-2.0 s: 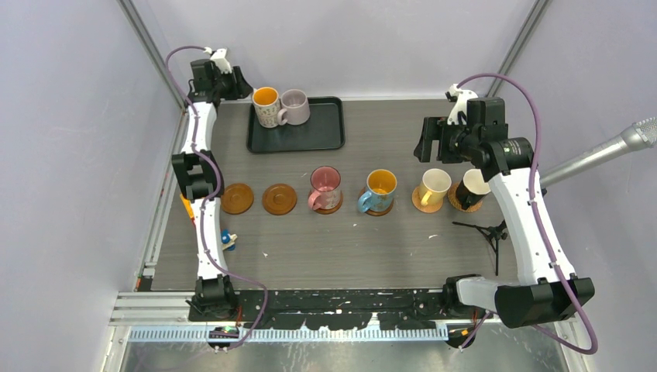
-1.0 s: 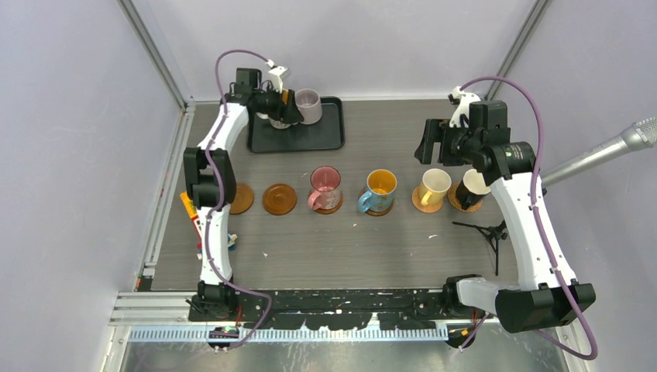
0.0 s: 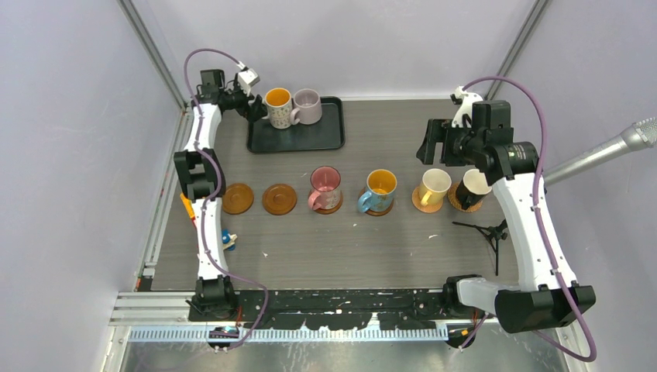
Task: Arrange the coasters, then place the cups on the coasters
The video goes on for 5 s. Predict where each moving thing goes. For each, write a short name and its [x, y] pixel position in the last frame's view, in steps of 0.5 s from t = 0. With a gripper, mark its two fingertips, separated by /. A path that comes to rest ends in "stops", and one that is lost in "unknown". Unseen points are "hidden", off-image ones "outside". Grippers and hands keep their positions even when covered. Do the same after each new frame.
white patterned mug with orange inside: [278, 108] [280, 108] [284, 109] [282, 114] [278, 120] [274, 127] [271, 137] [272, 168] [273, 191] stops
robot's left gripper: [255, 99]/[268, 113] [265, 108]/[272, 119] [270, 113]/[277, 122] [277, 120]/[282, 126] [277, 122]/[280, 125] [267, 139]/[271, 141] [262, 143]/[266, 145] [262, 187]/[266, 190] [261, 204]/[265, 207] [263, 200]/[267, 203] [262, 194]/[272, 203]

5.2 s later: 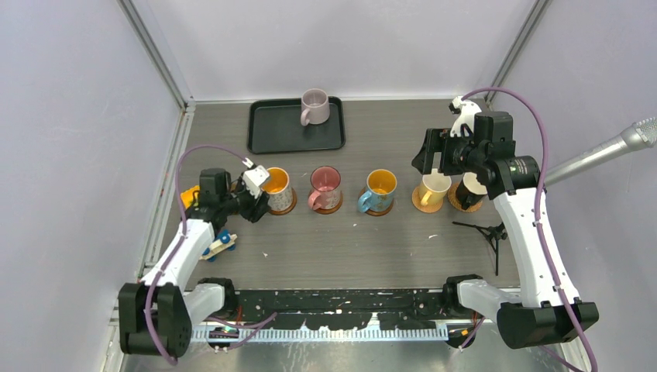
pale lilac mug: [314, 107] [314, 107] [314, 107] [314, 107] [314, 107] [314, 107] [316, 107] [297, 116] [269, 127] stops
robot's left gripper: [260, 196]/[270, 207] [259, 197]/[269, 207] [258, 196]/[267, 205] [251, 159]/[267, 179] [271, 120]/[289, 131] [293, 114]/[311, 126] [302, 114]/[305, 117] [281, 123]/[285, 125] [253, 137]/[257, 140] [256, 136]/[263, 140] [259, 136]/[262, 138]

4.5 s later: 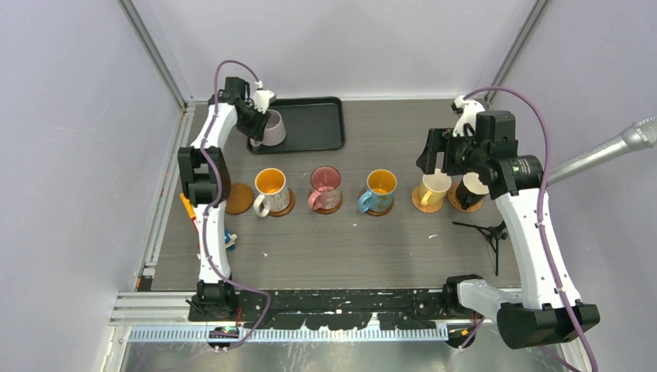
pale lilac mug: [270, 127] [270, 125] [246, 124] [235, 143] [233, 177] [233, 188] stops
robot's left gripper: [256, 136]/[263, 139] [259, 136]/[262, 137] [237, 129]/[241, 129] [215, 159]/[219, 160] [219, 187]/[222, 189] [218, 197]/[222, 199] [218, 201]/[221, 204] [213, 200]/[224, 208] [214, 202]/[226, 211] [195, 157]/[220, 172] [223, 136]/[249, 148]
robot's right gripper: [419, 162]/[446, 160] [420, 160]/[447, 158] [418, 160]/[445, 157] [413, 160]/[439, 157] [413, 162]/[438, 159] [414, 164]/[439, 161] [414, 165]/[440, 161] [414, 165]/[440, 161] [414, 168]/[440, 164] [412, 169]/[437, 165] [397, 165]/[422, 161]

